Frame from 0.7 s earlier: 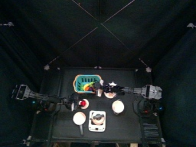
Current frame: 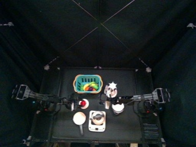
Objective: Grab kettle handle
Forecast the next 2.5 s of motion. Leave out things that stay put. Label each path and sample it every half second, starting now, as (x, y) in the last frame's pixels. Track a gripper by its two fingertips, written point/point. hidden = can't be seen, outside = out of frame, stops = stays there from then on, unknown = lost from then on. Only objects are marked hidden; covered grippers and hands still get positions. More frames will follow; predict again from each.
robot's left gripper: (84, 100)/(84, 107) (84, 100)/(84, 107) (86, 105)/(85, 112) (91, 109)/(89, 117) (95, 113)/(94, 121) (97, 114)/(97, 121)
robot's right gripper: (98, 103)/(99, 97) (110, 108)/(111, 102) (115, 109)/(117, 103) (117, 110)/(119, 104) stops

